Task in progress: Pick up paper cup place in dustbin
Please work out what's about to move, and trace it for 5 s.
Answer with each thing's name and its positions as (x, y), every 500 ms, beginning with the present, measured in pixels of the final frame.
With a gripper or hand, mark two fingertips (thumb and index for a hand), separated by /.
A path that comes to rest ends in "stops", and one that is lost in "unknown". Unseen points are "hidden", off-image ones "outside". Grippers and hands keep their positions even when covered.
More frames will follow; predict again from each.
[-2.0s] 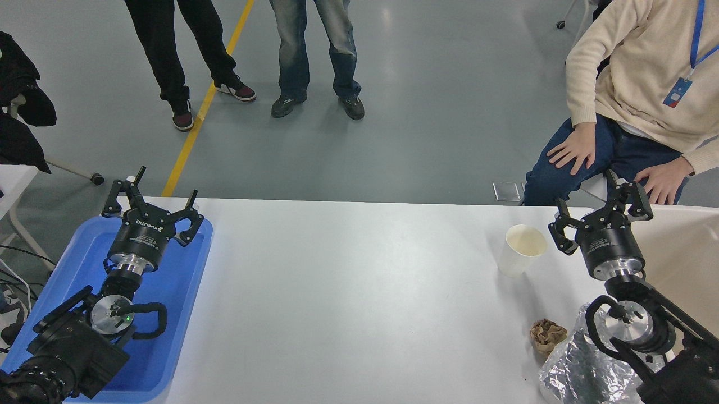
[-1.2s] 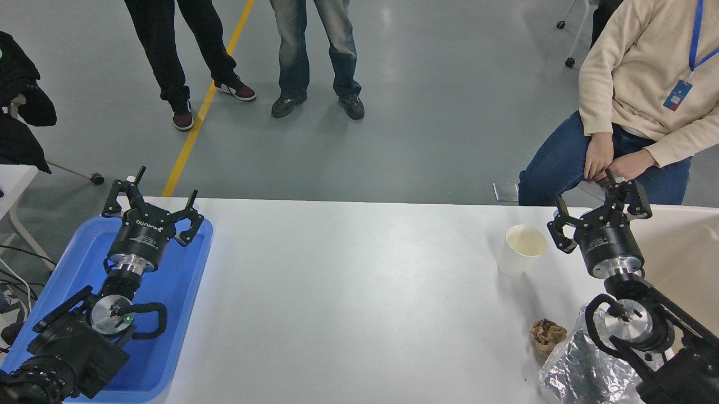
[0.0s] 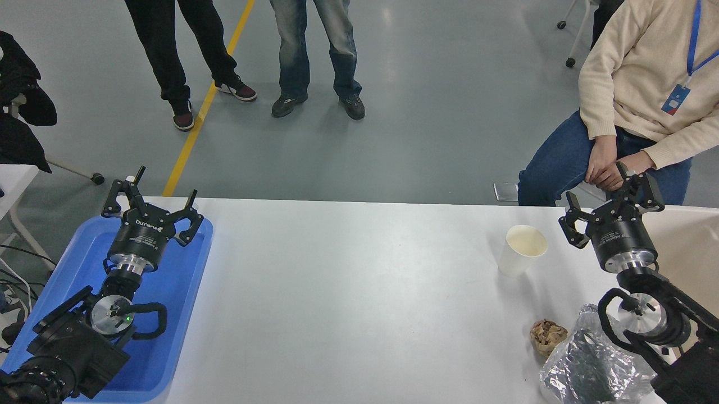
right gripper: (568, 194)/(619, 164) (578, 201)/(620, 164) (590, 231)/(592, 187) (592, 232)/(565, 197) (600, 212)/(551, 192) (598, 182)/(542, 175) (591, 162)/(533, 164) (599, 181)/(540, 177) (569, 183)/(531, 174) (541, 201)/(521, 194) (514, 229)/(507, 223)
human hand on the left: (608, 175)/(593, 184) (608, 174)/(593, 183) (608, 174)/(593, 183) (609, 173)/(594, 182) (602, 158)/(589, 166) (594, 160)/(577, 170) (595, 164)/(573, 180) (602, 84)/(592, 93) (631, 88)/(620, 95) (633, 57)/(625, 63) outside
human hand on the right: (610, 171)/(597, 183) (609, 171)/(595, 183) (609, 171)/(597, 183) (610, 169)/(599, 181) outside (674, 187)/(671, 203) (695, 163)/(701, 175) outside outside outside outside

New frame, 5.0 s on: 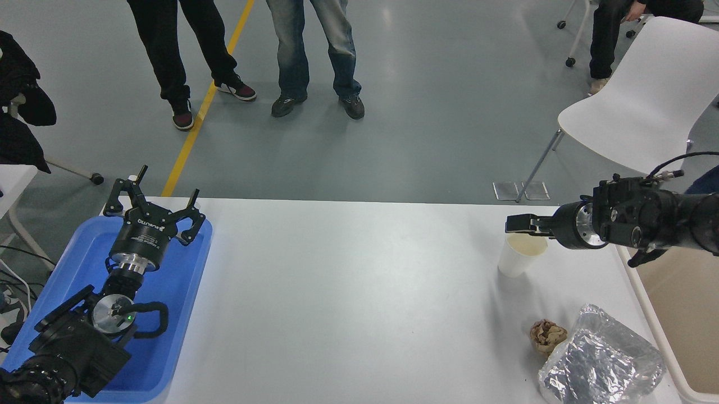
white paper cup: (521, 250) (521, 250) (521, 250) (525, 252) (531, 249) (536, 242) (553, 214) (588, 164) (619, 149) (655, 160) (694, 176)
right gripper: (513, 230)/(507, 223) (519, 238)/(513, 230) (525, 246)/(518, 237) (532, 253)/(527, 244) (542, 250)/(537, 241) (553, 240)/(548, 230) (579, 208)/(574, 198) (623, 155)/(616, 146) (656, 141)/(649, 132) (683, 149)/(676, 140) outside
human hand on the left: outside outside outside outside outside outside outside outside (511, 5)/(506, 5) (486, 13)/(481, 20) (486, 4)/(482, 10)
human hand on the right: outside outside outside outside (704, 20)/(709, 28) (690, 12)/(691, 19) (656, 7)/(659, 15) (612, 17)/(616, 26) (607, 23)/(612, 31) (589, 23)/(592, 32) (579, 6)/(586, 11)

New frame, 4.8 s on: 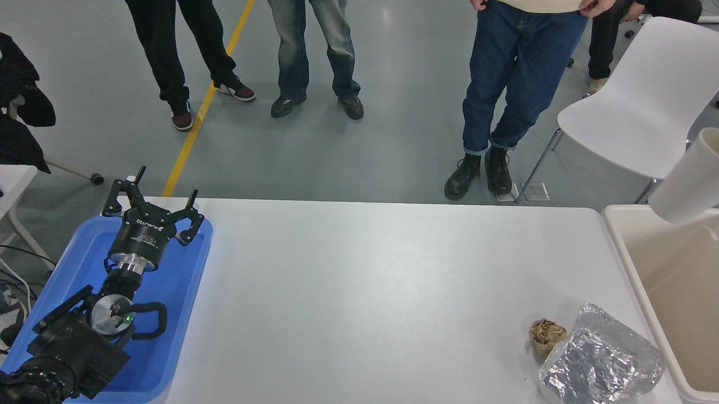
right gripper: outside outside outside outside outside outside outside outside outside (706, 284)/(646, 258) (689, 246)/(620, 233)
human hand on the left: (486, 4)/(482, 10) outside outside (525, 8)/(503, 6) (533, 14)/(511, 12) (532, 14)/(509, 12) stops
human hand on the right: (580, 8)/(585, 16) (577, 2)/(586, 3) (580, 2)/(591, 11) (570, 21)/(594, 24) (579, 26)/(604, 29) (574, 27)/(599, 30) (571, 26)/(596, 30) stops

